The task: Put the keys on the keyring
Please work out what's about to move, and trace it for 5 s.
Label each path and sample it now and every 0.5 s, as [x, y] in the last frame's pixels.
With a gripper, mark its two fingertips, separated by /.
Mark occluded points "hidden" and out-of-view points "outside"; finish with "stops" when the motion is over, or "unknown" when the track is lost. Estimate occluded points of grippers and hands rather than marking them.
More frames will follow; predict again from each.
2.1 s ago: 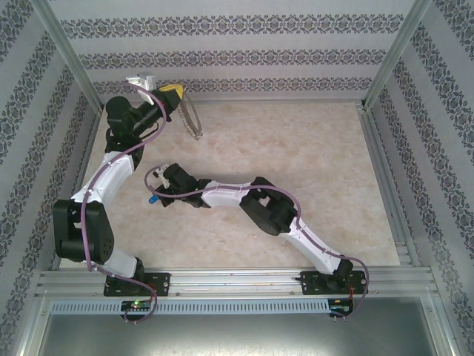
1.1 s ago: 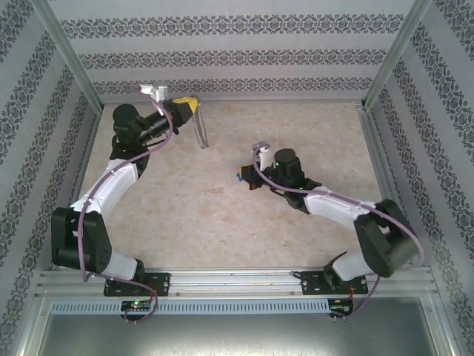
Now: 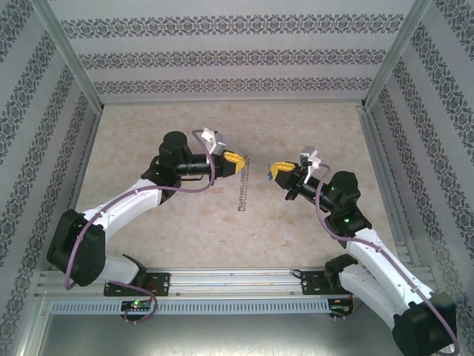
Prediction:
large metal keyring with small rings: [244, 182] [253, 187] [252, 182] [251, 175] [253, 171] [253, 176] [253, 180] stops
key with blue tag: [270, 174] [268, 174] [264, 171] [261, 167] [258, 165] [257, 165] [258, 164] stops
robot's left gripper: [244, 163]/[244, 163] [251, 166]/[251, 166] [249, 156]/[249, 156] [251, 154]/[251, 155] [254, 156]/[254, 156] stops
robot's right gripper: [272, 166]/[272, 166] [269, 168]/[270, 167] [264, 165]/[265, 164] [263, 160]/[263, 159] [260, 158]/[260, 157] [258, 157]/[259, 157] [259, 155]/[260, 155] [261, 153]/[262, 153] [258, 154]/[259, 154] [263, 155]/[263, 155] [263, 158]/[263, 158]

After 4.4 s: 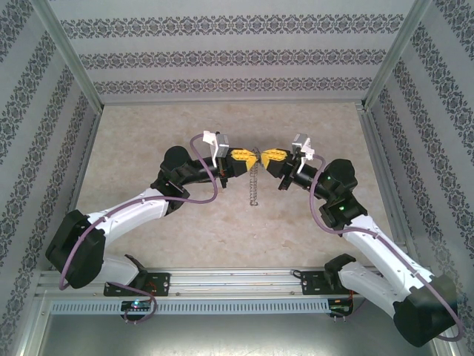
large metal keyring with small rings: [255, 177] [256, 179] [256, 181] [257, 181] [257, 178] [258, 179] [258, 179] [256, 176] [254, 181] [252, 176] [247, 171]
key with blue tag: [261, 162] [261, 165] [261, 167] [262, 168] [263, 168] [263, 168] [263, 169] [261, 169] [261, 174] [259, 170] [255, 162]
robot's left gripper: [255, 158]/[255, 158] [256, 159]/[256, 159] [256, 157]/[256, 157] [257, 156]/[257, 156] [258, 157]/[258, 157] [258, 157]/[258, 158] [258, 157]/[258, 157] [258, 157]/[258, 157] [256, 152]/[257, 156] [232, 135]/[244, 156] [223, 124]/[237, 150]
robot's right gripper: [263, 154]/[263, 154] [263, 157]/[263, 157] [263, 159]/[263, 159] [263, 161]/[263, 161] [262, 166]/[267, 159] [265, 167]/[270, 158] [262, 163]/[268, 154] [259, 160]/[262, 154] [260, 159]/[260, 159] [257, 162]/[257, 161] [257, 149]/[257, 148]

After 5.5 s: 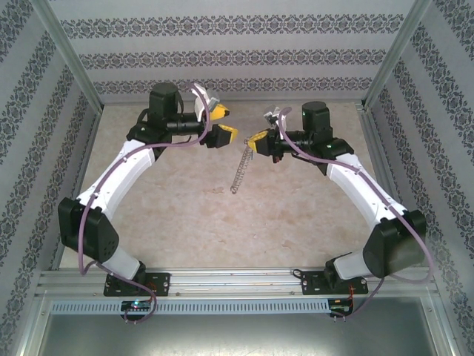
robot's left gripper: [229, 114]/[237, 132] [236, 132]/[237, 137] [240, 140]/[241, 144] [244, 144]/[244, 146] [245, 146]/[245, 146] [247, 150]/[247, 150] [244, 148]/[244, 148] [243, 141]/[244, 142] stops
robot's right gripper: [249, 143]/[249, 143] [247, 143]/[247, 142] [246, 143]/[246, 143] [246, 144]/[246, 144] [247, 145]/[247, 144] [257, 144]/[259, 137] [265, 152]/[272, 145] [250, 161]/[258, 152] [247, 158]/[257, 149] [241, 156]/[251, 145] [242, 154]/[250, 146]

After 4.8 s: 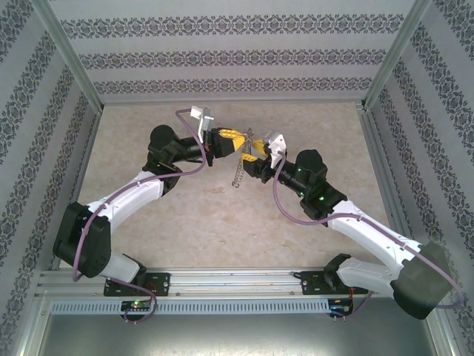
large metal keyring with small rings: [243, 158] [244, 159] [241, 159] [233, 159] [241, 159] stops
robot's right gripper: [241, 154]/[251, 145] [245, 151]/[251, 146] [246, 151]/[247, 151] [242, 156]/[242, 155] [246, 162]/[254, 152] [261, 150]/[270, 143] [251, 141]/[256, 134] [251, 130]/[253, 125] [249, 135]/[250, 132] [248, 134]/[248, 132] [246, 135]/[247, 134]

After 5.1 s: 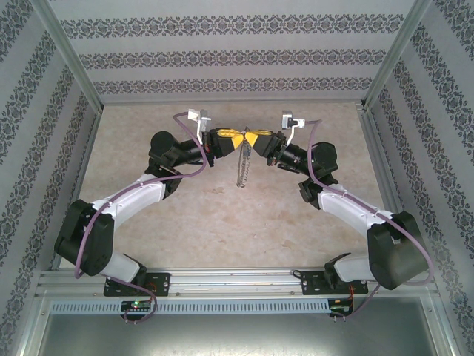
large metal keyring with small rings: [244, 158] [243, 158] [243, 158] [243, 158] [242, 158] [241, 158] [241, 159] [241, 161] [242, 164] [247, 169] [248, 169]
key with blue tag: [247, 151] [247, 152] [247, 152] [247, 153] [246, 153] [246, 154] [246, 154] [247, 156] [249, 158] [253, 160] [255, 162]
robot's left gripper: [242, 136]/[242, 136] [242, 136]/[242, 136] [242, 136]/[242, 136] [242, 136]/[242, 137] [242, 137]/[242, 138] [242, 138]/[242, 138] [240, 136]/[242, 139] [237, 134]/[242, 141] [229, 126]/[238, 137] [235, 125]/[239, 137] [242, 140]/[242, 146]
robot's right gripper: [246, 135]/[247, 135] [246, 135]/[246, 135] [246, 135]/[246, 135] [245, 136]/[245, 136] [245, 137]/[245, 137] [244, 137]/[245, 137] [243, 139]/[243, 139] [244, 141]/[244, 140] [248, 142]/[248, 141] [252, 146]/[252, 146] [252, 151]/[252, 150]

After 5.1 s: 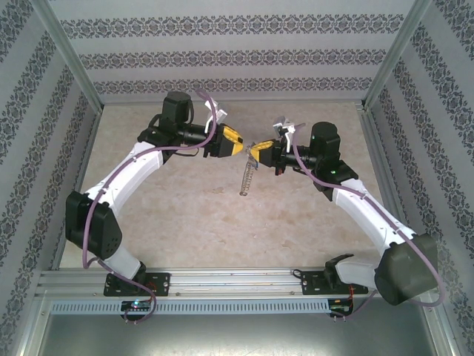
large metal keyring with small rings: [248, 169] [248, 171] [248, 171] [248, 172] [248, 171] [249, 171] [249, 169] [250, 167] [250, 163] stops
key with blue tag: [255, 162] [253, 164] [254, 164] [254, 164] [254, 164] [255, 163] [256, 161] [255, 157] [254, 152] [257, 148] [257, 147]
robot's left gripper: [242, 141]/[243, 147] [248, 148]/[248, 153] [249, 152]/[249, 156] [250, 154]/[250, 155] [250, 153]/[250, 153] [250, 152]/[250, 152] [251, 150]/[251, 150] [250, 149]/[250, 149] [249, 143]/[249, 143] stops
robot's right gripper: [252, 151]/[252, 150] [251, 150]/[252, 150] [251, 150]/[252, 150] [251, 151]/[251, 151] [252, 150]/[252, 150] [252, 150]/[252, 150] [253, 148]/[254, 147] [265, 137]/[271, 130] [275, 140]/[284, 135] [258, 155]/[265, 148] [253, 151]/[259, 144]

